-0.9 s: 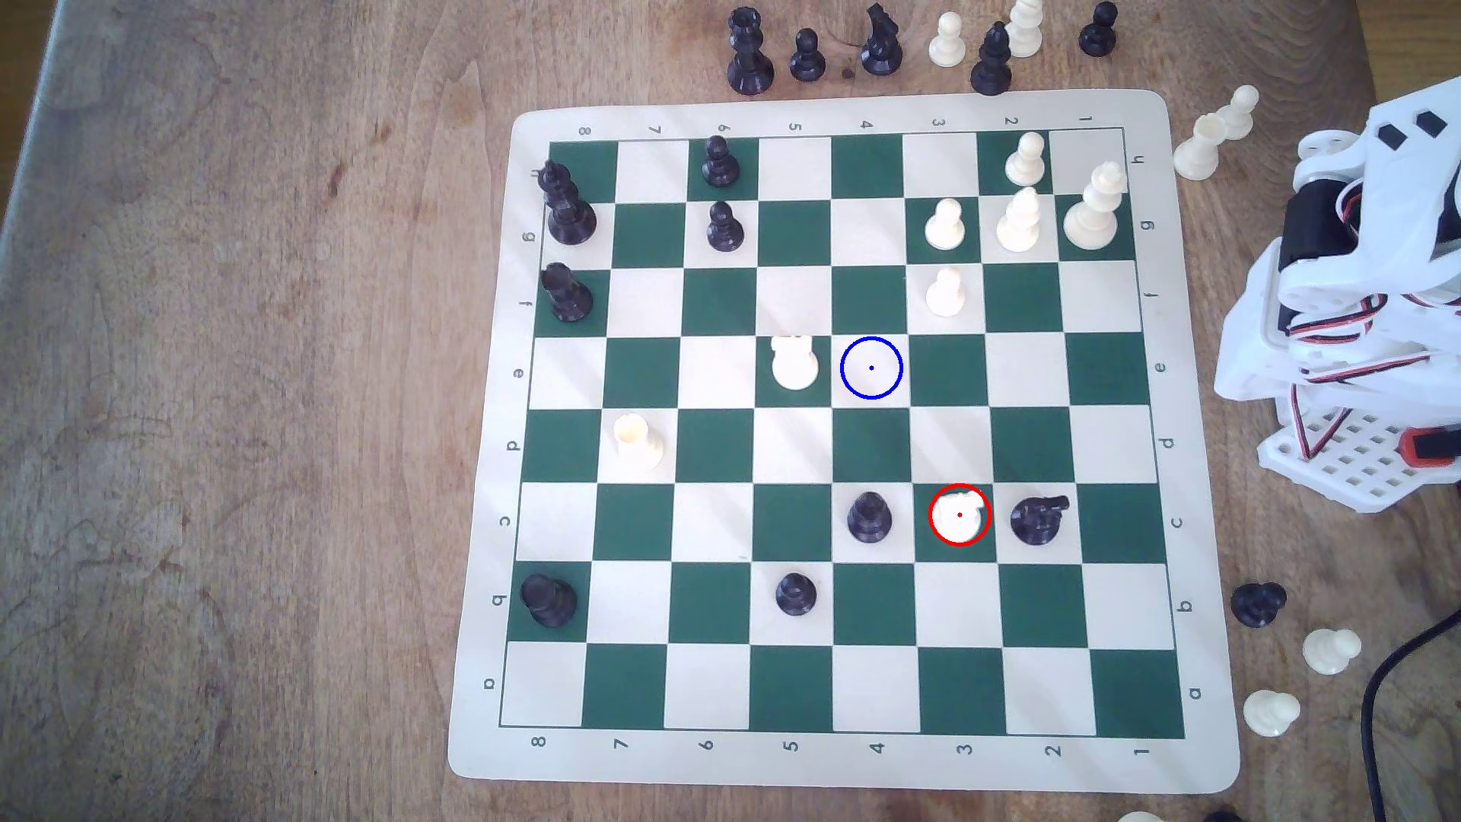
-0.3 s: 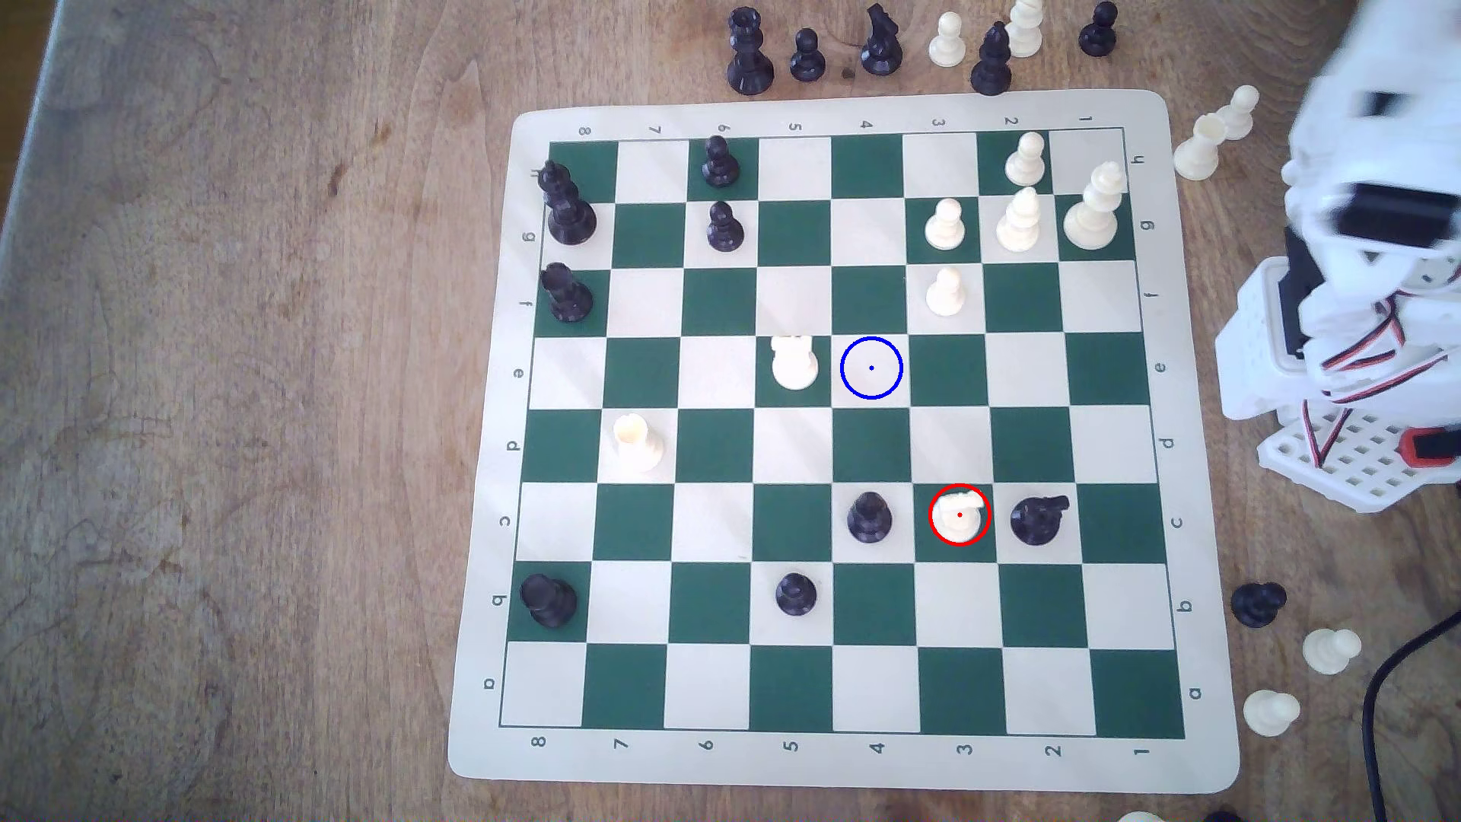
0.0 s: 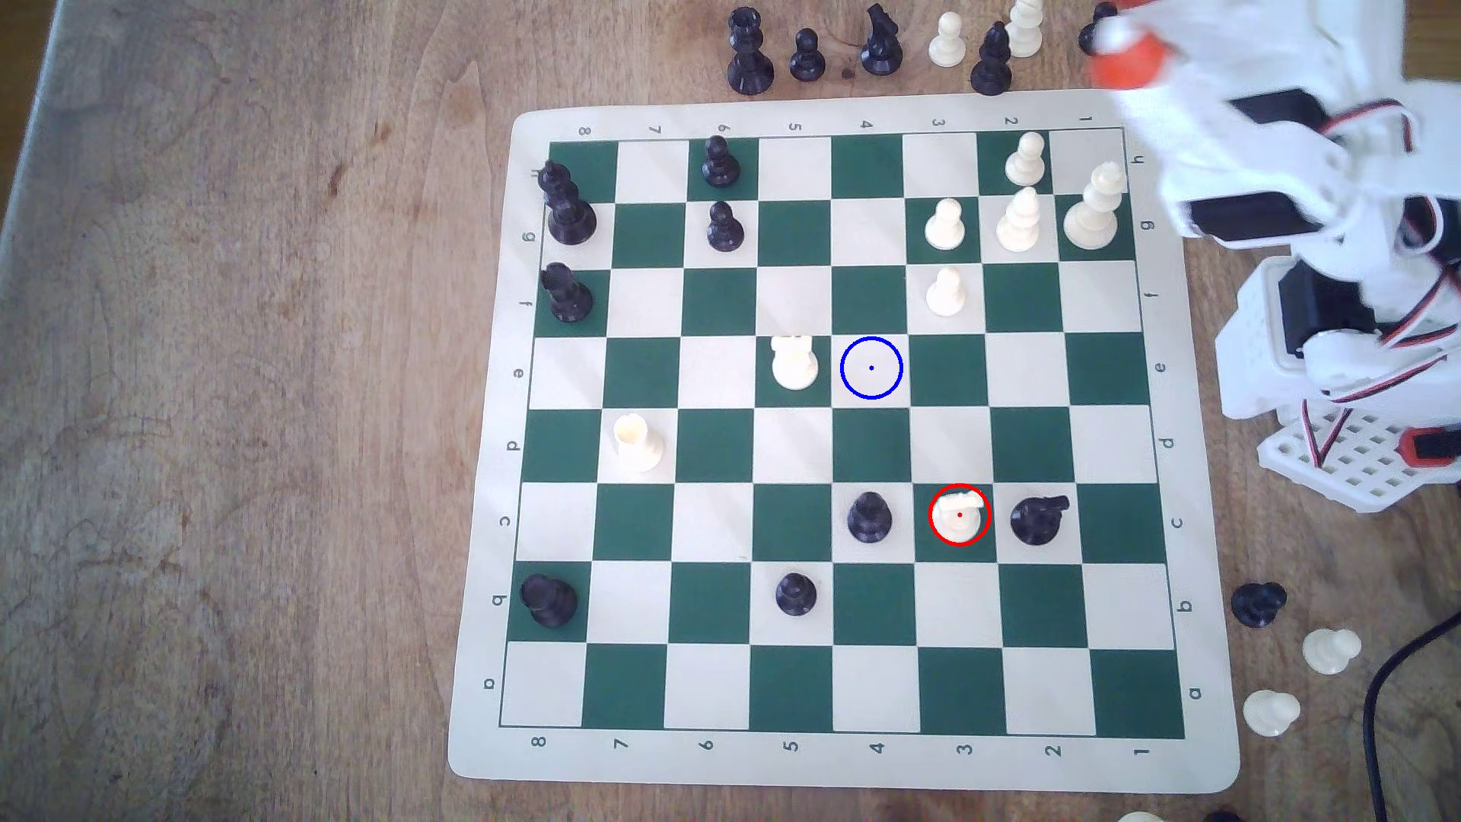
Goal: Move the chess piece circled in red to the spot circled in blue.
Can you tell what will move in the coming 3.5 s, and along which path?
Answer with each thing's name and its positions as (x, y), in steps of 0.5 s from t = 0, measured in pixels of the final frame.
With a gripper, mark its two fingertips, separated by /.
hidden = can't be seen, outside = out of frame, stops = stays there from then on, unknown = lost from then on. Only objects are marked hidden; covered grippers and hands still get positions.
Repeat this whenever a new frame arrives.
white chess knight: (959, 514) (959, 514) (959, 514) (959, 514) (959, 514) (959, 511) (927, 447) (874, 345)
gripper: (1062, 51)/(1066, 32) (932, 307)/(930, 286) (996, 462)/(965, 405) (976, 495)/(955, 453) (962, 528)/(948, 499) (952, 542)/(950, 536) (938, 487)/(936, 480) (865, 361)/(865, 355)

